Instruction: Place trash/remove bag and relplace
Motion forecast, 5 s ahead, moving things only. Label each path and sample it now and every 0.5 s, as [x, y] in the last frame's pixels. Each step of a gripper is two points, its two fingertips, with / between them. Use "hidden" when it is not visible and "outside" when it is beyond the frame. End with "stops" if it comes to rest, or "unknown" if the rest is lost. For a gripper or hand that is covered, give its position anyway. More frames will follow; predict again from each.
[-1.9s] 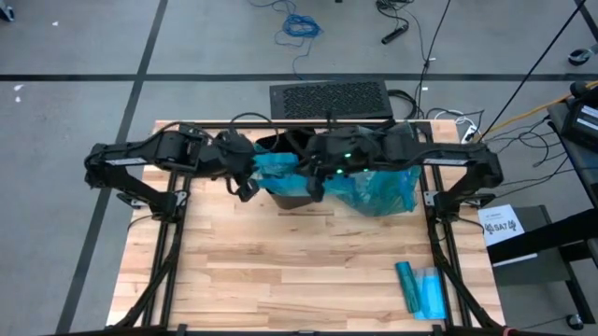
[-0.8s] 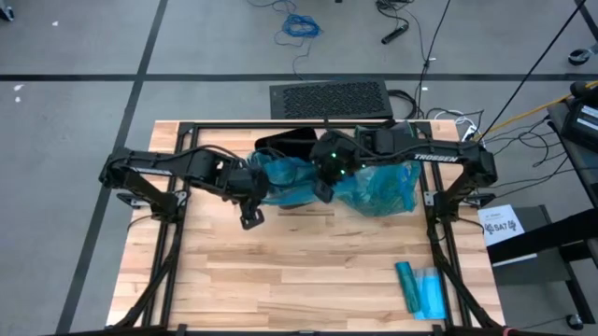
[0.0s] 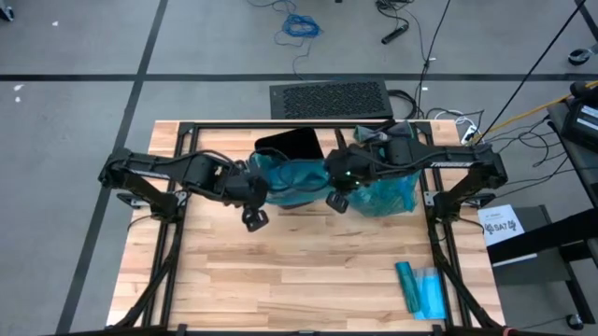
empty blue trash bag: [292, 180] [298, 175] [300, 165] [298, 155] [298, 158] [292, 156] [286, 153] stops
robot's left gripper: [262, 197]/[264, 201] [257, 170]/[259, 175] [251, 151]/[254, 155] [243, 140]/[246, 144] [249, 152]/[252, 156] [240, 142]/[243, 146] [238, 136]/[241, 140] [244, 140]/[247, 144] [243, 135]/[246, 138] [248, 140]/[250, 144] [249, 146]/[251, 149]
robot's right gripper: [331, 185]/[331, 185] [327, 159]/[327, 159] [325, 138]/[325, 138] [320, 127]/[320, 127] [318, 142]/[318, 142] [314, 123]/[314, 123] [315, 110]/[315, 110] [313, 126]/[313, 126] [314, 132]/[314, 132] [323, 137]/[323, 137] [311, 121]/[311, 121]

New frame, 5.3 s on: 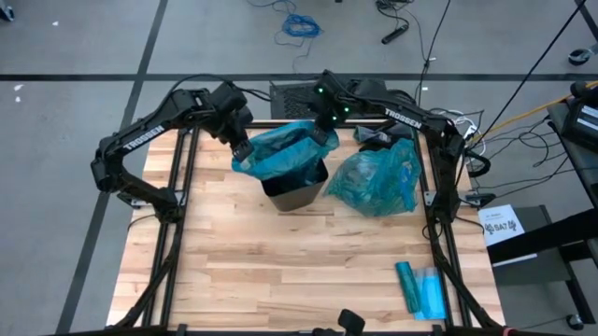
empty blue trash bag: [286, 152] [288, 154] [288, 155] [289, 156] [290, 157] [289, 160] [289, 163] [284, 167] [284, 168] stops
robot's left gripper: [247, 142]/[249, 145] [243, 139]/[246, 143] [243, 139]/[246, 143] [243, 139]/[245, 143] [255, 153]/[257, 156] [263, 156]/[264, 160] [267, 177]/[267, 180] [267, 193]/[266, 197] [266, 193]/[266, 197] [259, 191]/[259, 195] [253, 190]/[253, 194]
robot's right gripper: [315, 127]/[315, 127] [323, 142]/[323, 142] [323, 160]/[323, 160] [332, 147]/[332, 147] [309, 140]/[309, 140] [303, 151]/[303, 151] [308, 170]/[308, 170] [311, 179]/[311, 179] [327, 184]/[327, 184] stops

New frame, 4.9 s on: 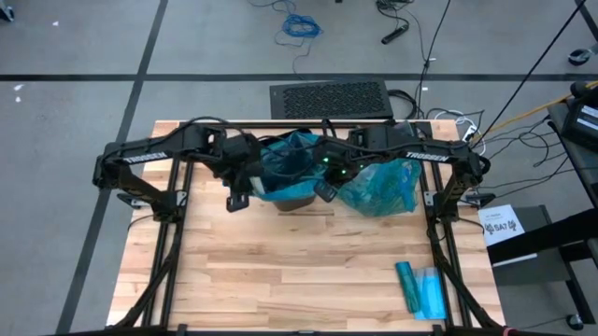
robot's left gripper: [253, 190]/[253, 194] [254, 198]/[255, 202] [258, 197]/[259, 201] [255, 195]/[255, 199] [252, 171]/[253, 175] [250, 165]/[252, 169] [258, 157]/[261, 160] [252, 138]/[255, 141] [247, 132]/[250, 135] [246, 131]/[249, 133] [248, 140]/[251, 142]
robot's right gripper: [328, 180]/[328, 180] [327, 187]/[327, 187] [331, 198]/[331, 198] [338, 193]/[338, 193] [317, 163]/[317, 163] [305, 152]/[305, 152] [307, 142]/[307, 142] [309, 124]/[309, 124] [314, 122]/[314, 122] [313, 119]/[313, 119] [316, 115]/[316, 115]

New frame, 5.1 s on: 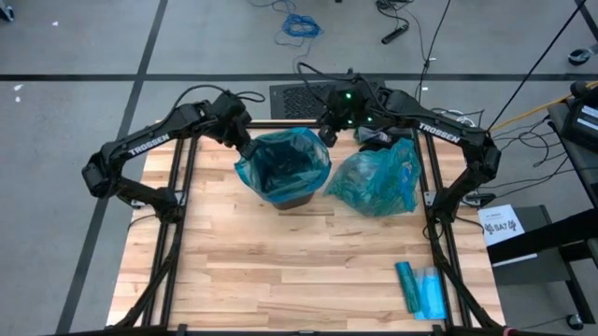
robot's left gripper: [249, 142]/[252, 144] [253, 138]/[256, 140] [254, 137]/[257, 140] [254, 141]/[256, 143] [252, 139]/[255, 141] [246, 135]/[248, 137] [233, 139]/[235, 141] [229, 145]/[232, 147] [231, 150]/[233, 153] [232, 154]/[234, 157] [236, 176]/[237, 180]
robot's right gripper: [317, 119]/[317, 119] [317, 136]/[317, 136] [315, 134]/[315, 134] [312, 145]/[312, 145] [323, 142]/[323, 142] [326, 136]/[326, 136] [334, 154]/[334, 154] [329, 167]/[329, 167] [329, 177]/[329, 177] [326, 191]/[326, 191] [332, 184]/[332, 184]

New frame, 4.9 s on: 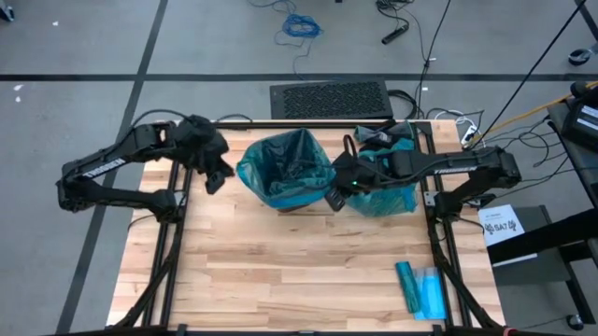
robot's left gripper: [233, 169]/[234, 173] [254, 188]/[255, 192] [267, 216]/[269, 219] [263, 214]/[265, 217] [245, 210]/[247, 214] [233, 203]/[234, 207] [235, 216]/[235, 220] [237, 203]/[237, 207] [237, 196]/[237, 200] [241, 197]/[241, 201] [242, 198]/[242, 202]
robot's right gripper: [331, 185]/[331, 185] [335, 194]/[335, 194] [341, 212]/[341, 212] [353, 206]/[353, 206] [362, 209]/[362, 209] [344, 211]/[344, 211] [341, 200]/[341, 200] [346, 190]/[346, 190] [359, 184]/[359, 184] [360, 192]/[360, 192] [360, 192]/[360, 192]

